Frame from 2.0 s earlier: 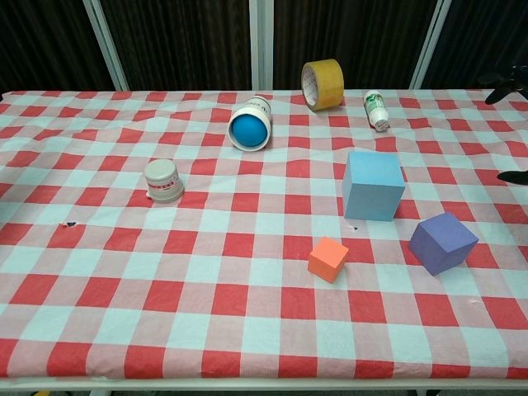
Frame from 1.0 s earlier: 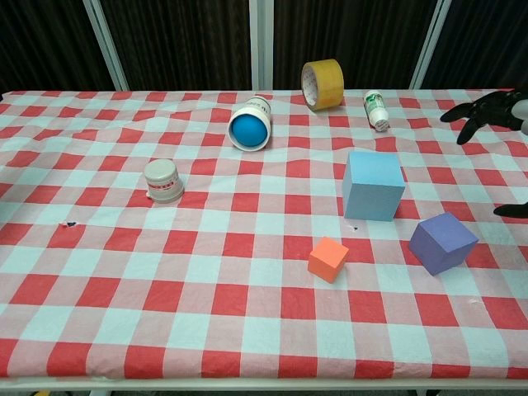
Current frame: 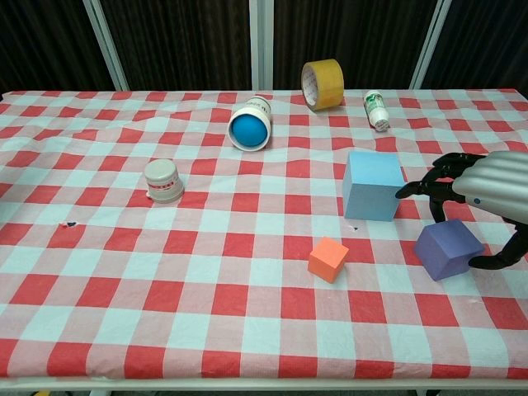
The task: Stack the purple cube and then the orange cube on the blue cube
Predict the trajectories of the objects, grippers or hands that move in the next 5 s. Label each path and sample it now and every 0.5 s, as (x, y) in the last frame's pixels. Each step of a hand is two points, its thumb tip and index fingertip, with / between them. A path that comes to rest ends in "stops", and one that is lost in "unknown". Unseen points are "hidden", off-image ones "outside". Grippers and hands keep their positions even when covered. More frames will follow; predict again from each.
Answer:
purple cube: (449, 249) (445, 208) (430, 154) (397, 143) (383, 146) (382, 152) (382, 153) (383, 153) hidden (384, 153) (384, 153)
five-fingered robot hand: (470, 262)/(397, 196) (463, 219)/(399, 147) (446, 163)/(394, 87) (408, 151)/(365, 84) (393, 152)/(353, 90) (393, 158)/(351, 96) (382, 157)/(328, 90) (350, 159)/(270, 80) (362, 225)/(268, 176) (362, 260)/(271, 220) (356, 268)/(269, 231)

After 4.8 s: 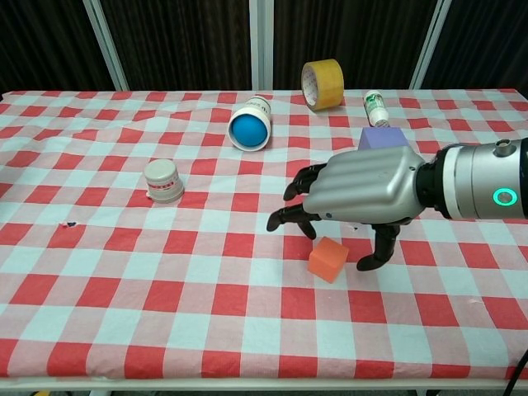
orange cube: (328, 259) (328, 259) (328, 260) (328, 253) (314, 182) (331, 103) (373, 85) (399, 108) (398, 115) (397, 115) (394, 119)
five-fingered robot hand: (359, 266)/(270, 229) (351, 270)/(267, 234) (343, 269)/(270, 238) (340, 262)/(270, 232) (322, 191)/(260, 152) (335, 111)/(287, 70) (375, 92)/(334, 55) (399, 115)/(359, 80) (398, 121)/(362, 86) (395, 120)/(364, 84) (392, 125)/(361, 89)

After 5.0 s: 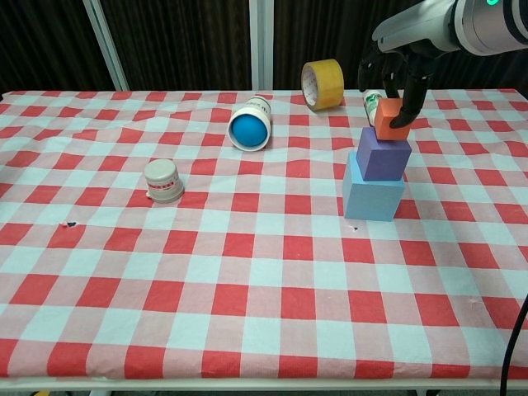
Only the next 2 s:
robot's right hand: (400, 109) (399, 117) (394, 115) (391, 38) outside

